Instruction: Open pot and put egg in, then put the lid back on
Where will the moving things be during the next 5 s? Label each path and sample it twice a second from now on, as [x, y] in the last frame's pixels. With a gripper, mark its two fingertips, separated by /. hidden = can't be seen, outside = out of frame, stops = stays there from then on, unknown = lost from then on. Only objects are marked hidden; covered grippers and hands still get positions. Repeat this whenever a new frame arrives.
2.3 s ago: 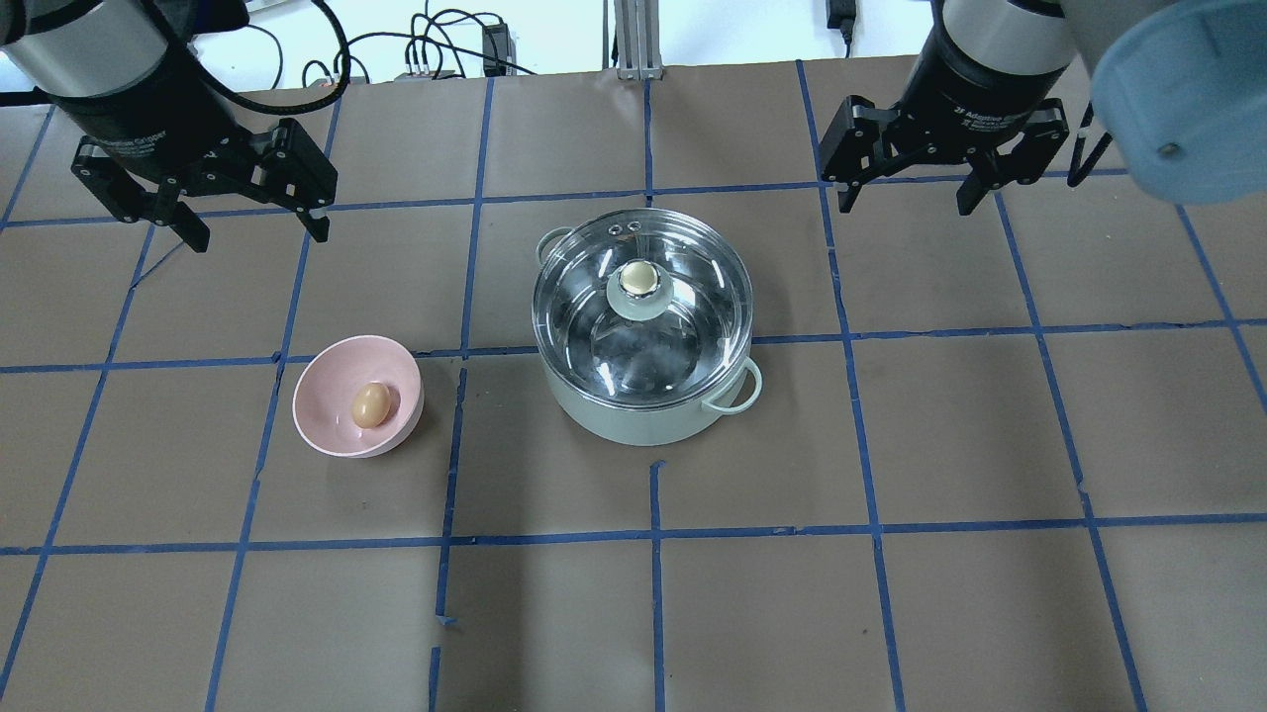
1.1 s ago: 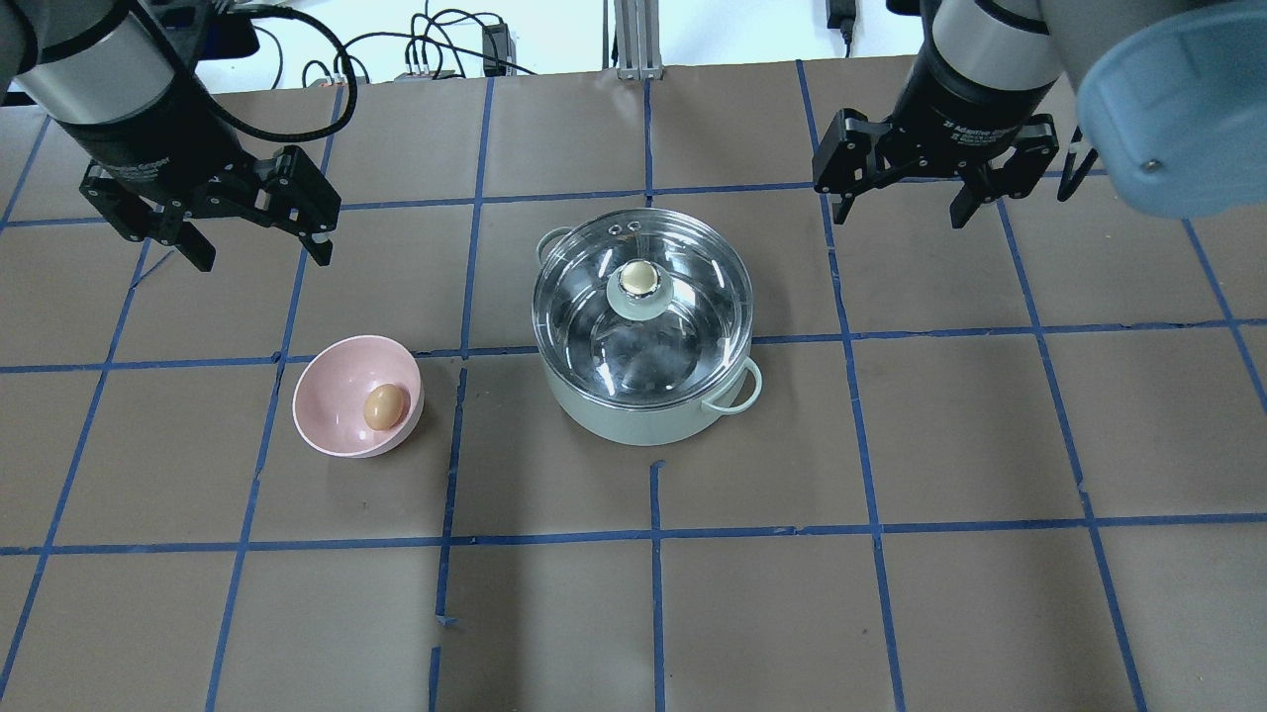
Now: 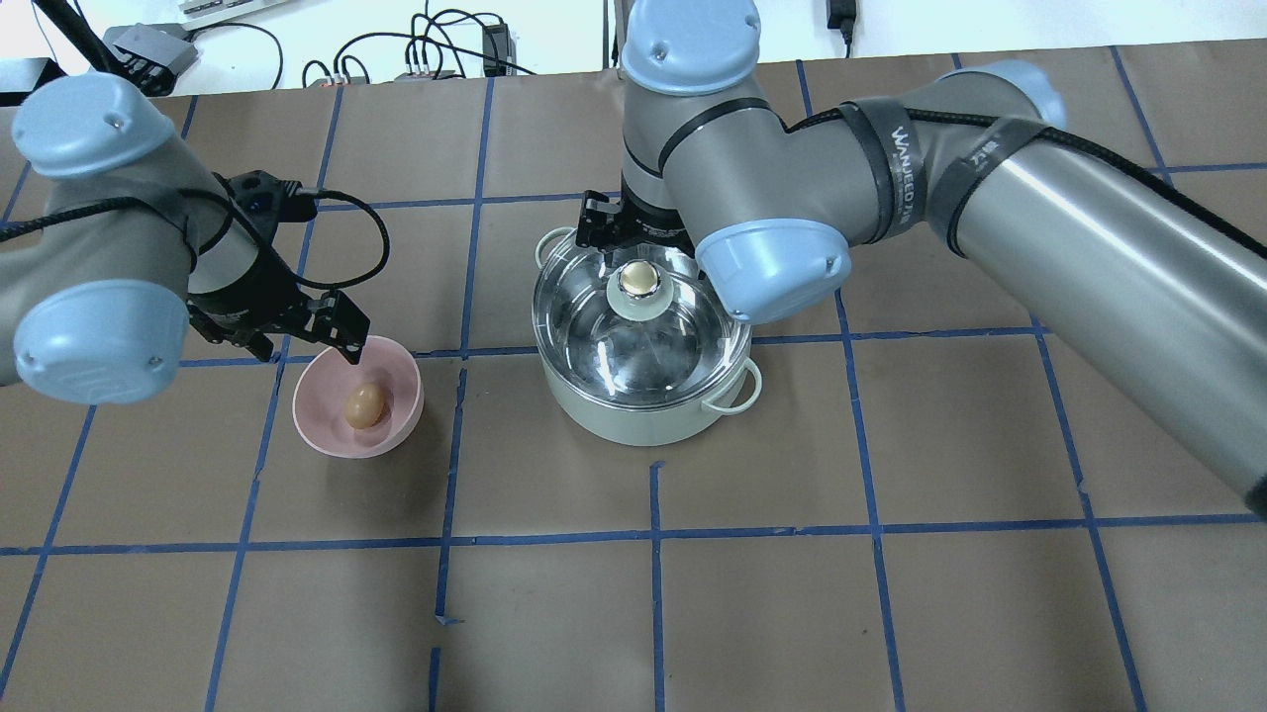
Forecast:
glass pot lid: [643, 307] [643, 307] [638, 305] [655, 297] [752, 275] [883, 252] [907, 266] [915, 268] [924, 271] stops
robot's left gripper: [276, 358]/[357, 360] [308, 378]/[382, 379] [318, 383]/[391, 386] [324, 397]/[396, 400] [324, 399]/[396, 401] [329, 404]/[399, 405] [332, 414]/[401, 414] [336, 417]/[404, 416] [340, 410]/[407, 408] [354, 411]/[400, 409] [360, 411]/[396, 410]
robot's right gripper: [618, 263]/[702, 276] [607, 260]/[688, 272] [601, 282]/[669, 295] [626, 285]/[671, 290] [737, 233]/[789, 237] [859, 221]/[917, 223] [881, 239]/[940, 239] [885, 240]/[944, 239] [899, 243]/[957, 241] stops

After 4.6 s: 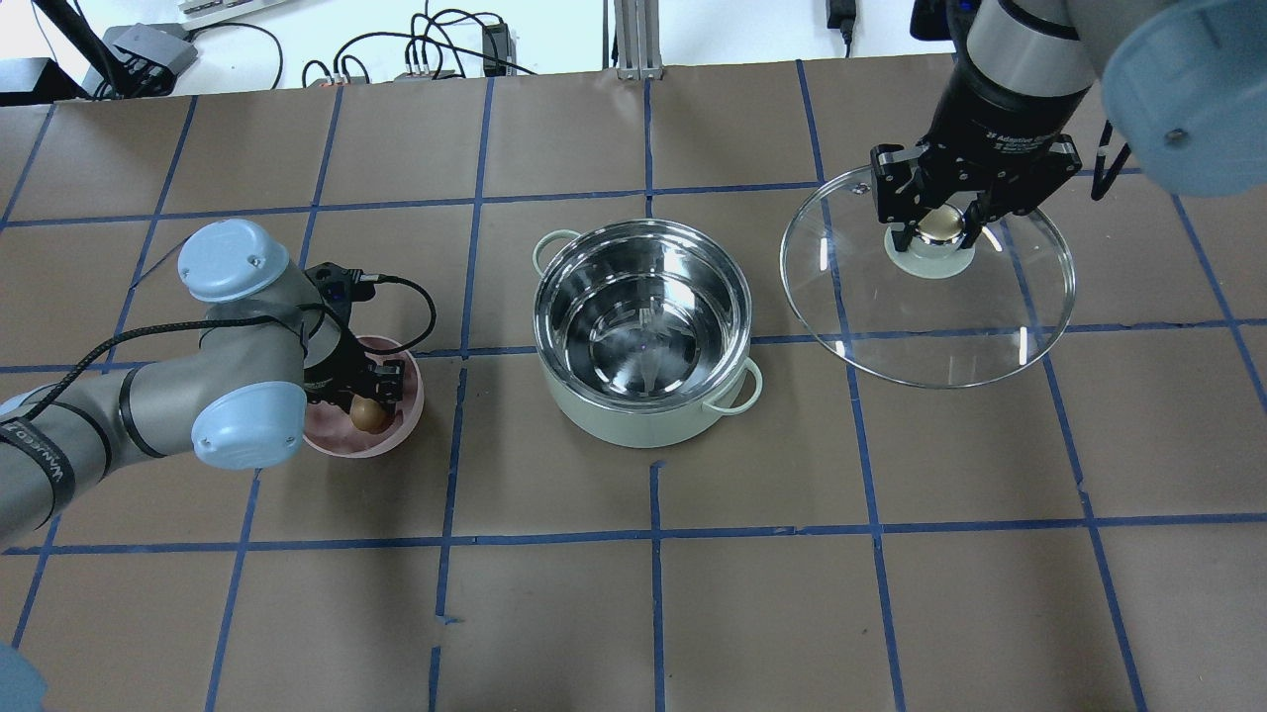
glass pot lid: [928, 273] [932, 275] [933, 275] [934, 275] [934, 275] [938, 276] [941, 277] [942, 279] [930, 279] [783, 291] [707, 295]
brown egg: [368, 411] [368, 410] [404, 368] [447, 319] [489, 271] [528, 284] [567, 297] [586, 315] stops
robot's left gripper: [357, 412]/[398, 410] [360, 410]/[395, 409] [350, 385]/[386, 384] [356, 317]/[395, 317] [477, 272]/[519, 274] [549, 286]/[590, 291] [565, 295]/[604, 301] [553, 282]/[609, 292] [383, 233]/[469, 239] [242, 256]/[341, 254] [204, 243]/[312, 235]
robot's right gripper: [902, 247]/[960, 245] [904, 249]/[963, 246] [908, 248]/[966, 245] [908, 248]/[966, 246] [908, 249]/[966, 246] [908, 249]/[966, 246] [914, 248]/[972, 245] [916, 252]/[974, 249] [903, 252]/[961, 251] [763, 262]/[817, 263] [669, 263]/[718, 265]

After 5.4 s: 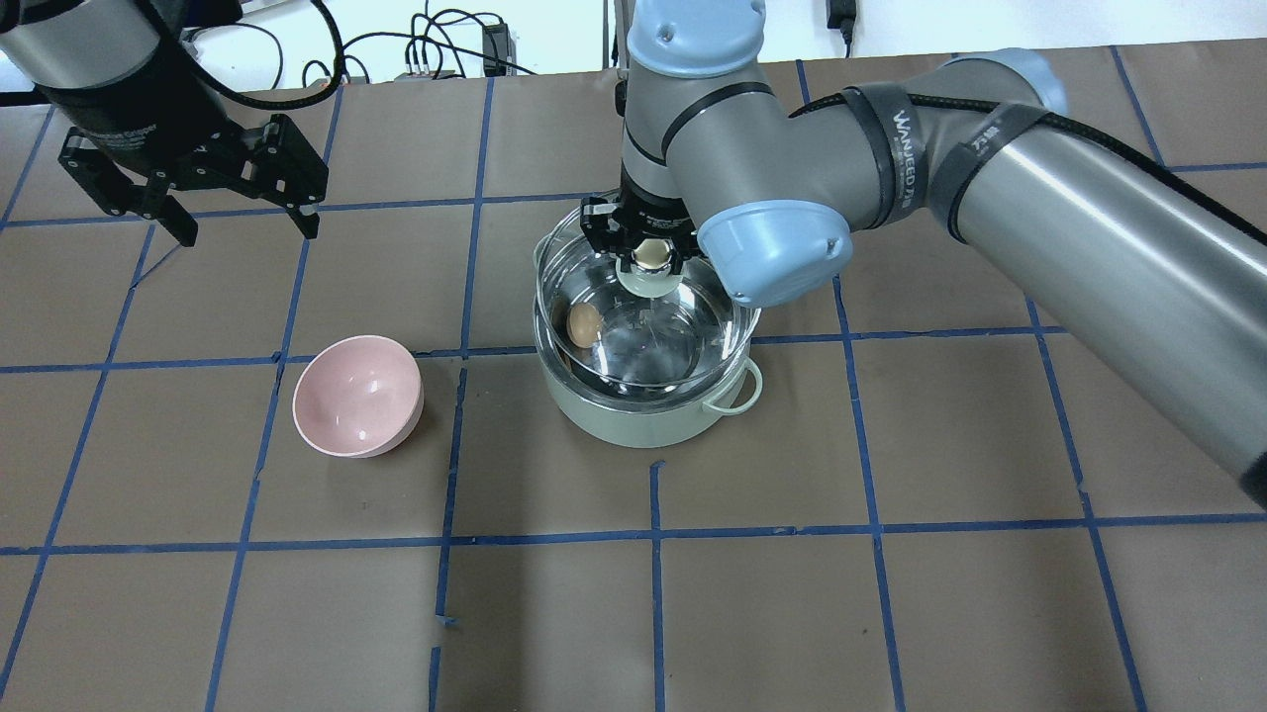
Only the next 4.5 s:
robot's right gripper: [630, 267]/[676, 270] [609, 282]/[654, 286] [616, 286]/[662, 289] [623, 287]/[668, 290] [621, 286]/[666, 289] [618, 285]/[664, 289] [617, 284]/[666, 288] [621, 277]/[672, 281] [726, 198]/[791, 202] [851, 168]/[956, 172]

